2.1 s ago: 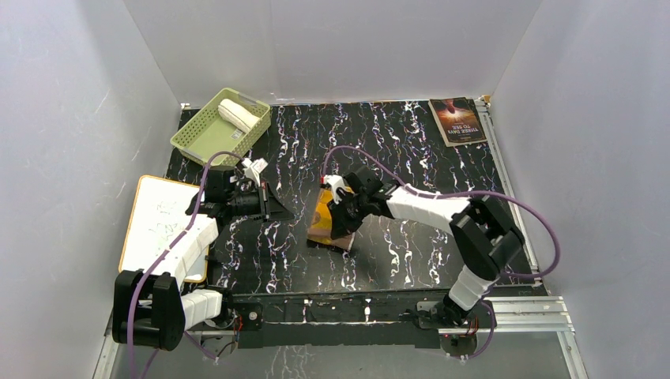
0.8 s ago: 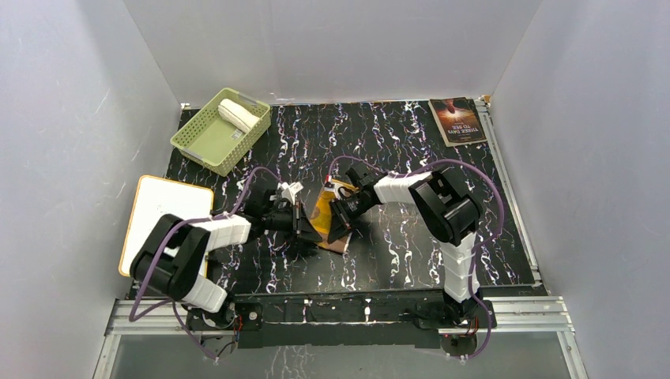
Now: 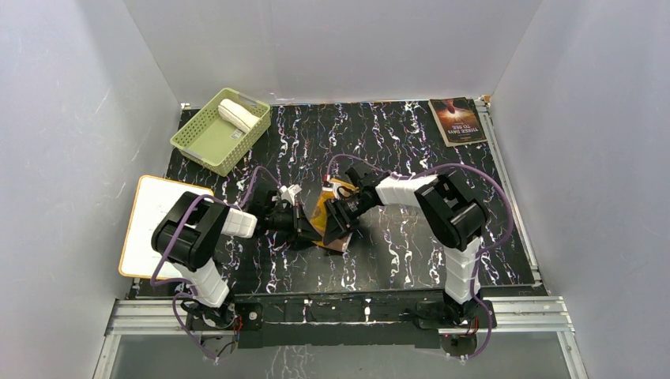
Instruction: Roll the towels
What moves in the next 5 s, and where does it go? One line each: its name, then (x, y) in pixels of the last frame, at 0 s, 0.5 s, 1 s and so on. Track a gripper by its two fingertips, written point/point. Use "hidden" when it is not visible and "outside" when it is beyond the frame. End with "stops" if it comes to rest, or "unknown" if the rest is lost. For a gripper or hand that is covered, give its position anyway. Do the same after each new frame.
orange and brown towel: (335, 216) (335, 216) (335, 216) (334, 214) (334, 214) (334, 214) (334, 214) (331, 215) (323, 212) stops
robot's left gripper: (320, 237)/(321, 237) (320, 237)/(321, 237) (320, 237)/(321, 237) (320, 236)/(321, 236) (313, 226)/(314, 225) (309, 206)/(311, 205) (328, 212)/(329, 211) (314, 222)/(315, 222) (309, 222)/(311, 220) (305, 216)/(307, 215) (301, 197)/(305, 194)
robot's right gripper: (325, 242)/(332, 241) (333, 230)/(334, 229) (324, 246)/(325, 245) (330, 250)/(330, 249) (331, 252)/(331, 252) (331, 253)/(331, 253) (331, 253)/(332, 253) (331, 252)/(332, 252) (328, 248)/(328, 248) (319, 236)/(323, 230) (329, 252)/(340, 237)

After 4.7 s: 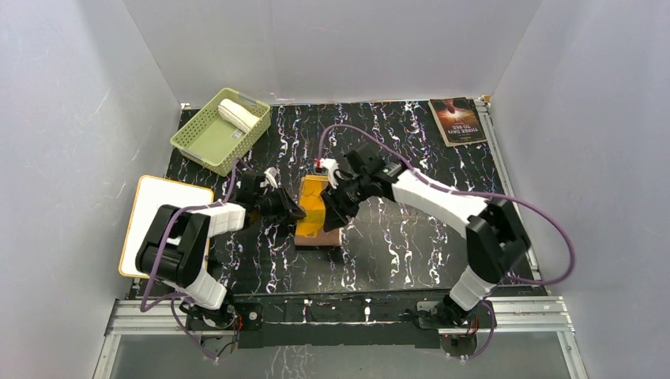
orange and brown towel: (318, 211) (318, 211) (319, 211) (319, 211) (319, 211) (320, 211) (321, 206) (321, 206) (323, 204) (324, 199) (325, 197)
robot's left gripper: (303, 215)/(305, 213) (301, 206)/(307, 204) (302, 225)/(317, 230) (301, 221)/(314, 224) (290, 217)/(300, 216) (292, 221)/(301, 220) (292, 223)/(301, 221) (299, 221)/(306, 219) (305, 227)/(308, 225) (305, 216)/(308, 215) (305, 219)/(308, 217)
robot's right gripper: (324, 230)/(328, 222) (331, 254)/(344, 232) (332, 259)/(335, 232) (326, 256)/(325, 237) (316, 251)/(315, 237) (313, 246)/(312, 239) (315, 231)/(315, 230) (316, 233)/(316, 232) (319, 230)/(319, 229) (318, 225)/(318, 224) (319, 220)/(319, 219)

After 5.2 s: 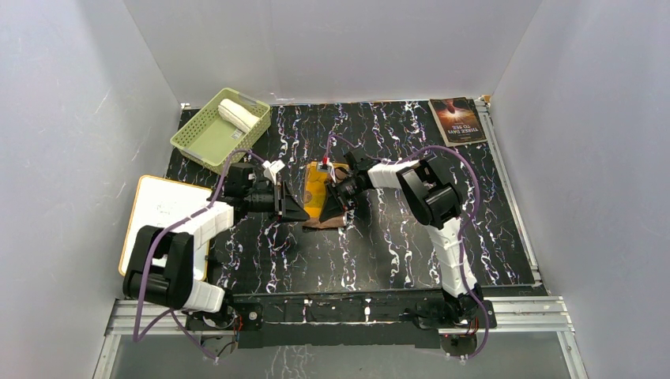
orange and brown towel: (326, 196) (326, 196) (326, 196) (325, 194) (317, 190) (314, 189) (314, 188) (314, 187) (315, 189) (318, 197) (321, 205)
robot's right gripper: (319, 220)/(319, 219) (319, 220)/(319, 219) (319, 220)/(319, 219) (319, 220)/(319, 218) (322, 204)/(329, 191) (319, 179)/(337, 162) (332, 234)/(336, 207) (330, 223)/(330, 213) (320, 213)/(320, 207) (318, 206)/(318, 203) (325, 229)/(327, 226)

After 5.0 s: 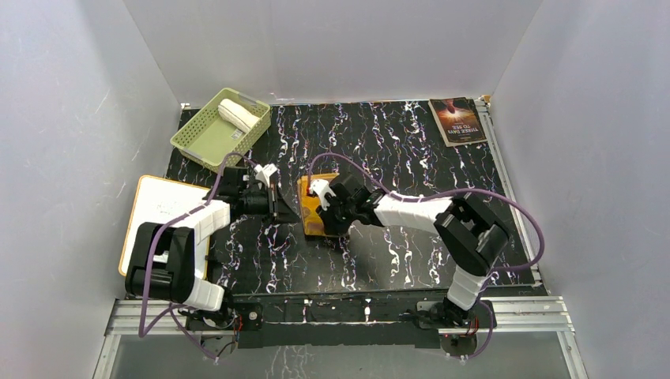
orange and brown towel: (321, 205) (321, 212) (321, 219) (321, 221) (321, 218) stops
robot's left gripper: (300, 220)/(301, 219) (298, 224)/(299, 224) (301, 229)/(301, 229) (308, 233)/(309, 232) stops
robot's right gripper: (326, 232)/(327, 230) (316, 242)/(317, 241) (313, 243)/(314, 243) (312, 243)/(314, 243) (318, 226)/(321, 225) (312, 244)/(313, 244) (327, 252)/(328, 252) (319, 237)/(338, 216) (328, 256)/(333, 240) (320, 261)/(321, 247) (312, 247)/(314, 234)

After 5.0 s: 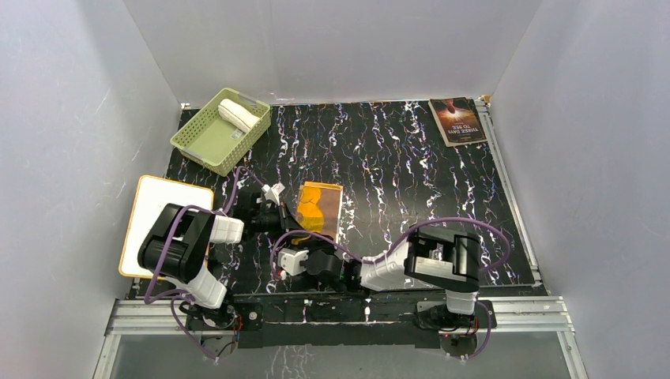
robot's left gripper: (308, 235)/(308, 234) (306, 232)/(307, 231) (279, 205)/(285, 203) (282, 218)/(287, 216) (286, 220)/(290, 217) (307, 225)/(308, 224) (308, 224)/(309, 224) (310, 224)/(311, 224) (310, 224)/(311, 224) (310, 224)/(311, 224) (287, 194)/(293, 192)
robot's right gripper: (312, 246)/(314, 234) (312, 240)/(313, 238) (313, 257)/(314, 255) (311, 243)/(312, 243) (314, 233)/(315, 234) (314, 232)/(315, 232) (310, 225)/(321, 227) (309, 251)/(321, 228) (321, 246)/(325, 233) (324, 239)/(325, 235) (319, 249)/(321, 246)

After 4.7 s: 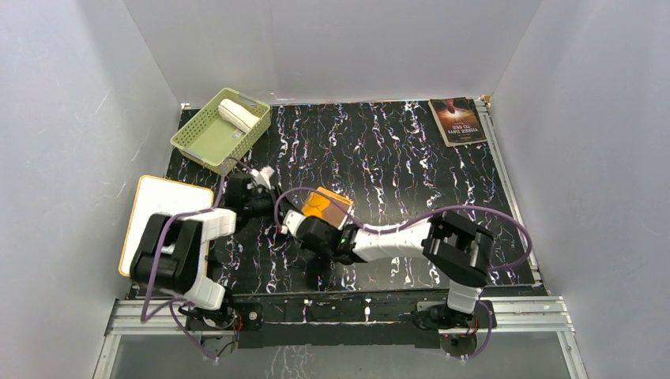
orange and brown towel: (322, 216) (318, 226) (321, 225) (323, 223) (325, 222) (327, 221) (327, 221) (327, 220) (327, 220) (320, 226) (313, 233)
robot's left gripper: (300, 216)/(304, 214) (290, 199)/(295, 197) (307, 211)/(311, 209) (313, 213)/(317, 211) (315, 221)/(318, 219) (316, 220)/(319, 218) (316, 220)/(319, 218) (316, 220)/(319, 218) (315, 219)/(319, 217) (283, 191)/(289, 189) (288, 208)/(293, 206)
robot's right gripper: (321, 242)/(323, 238) (322, 245)/(324, 244) (327, 238)/(328, 239) (330, 232)/(331, 234) (327, 227)/(334, 231) (312, 222)/(326, 208) (321, 243)/(330, 227) (323, 245)/(331, 230) (328, 234)/(331, 229) (318, 247)/(321, 242) (319, 241)/(323, 240)

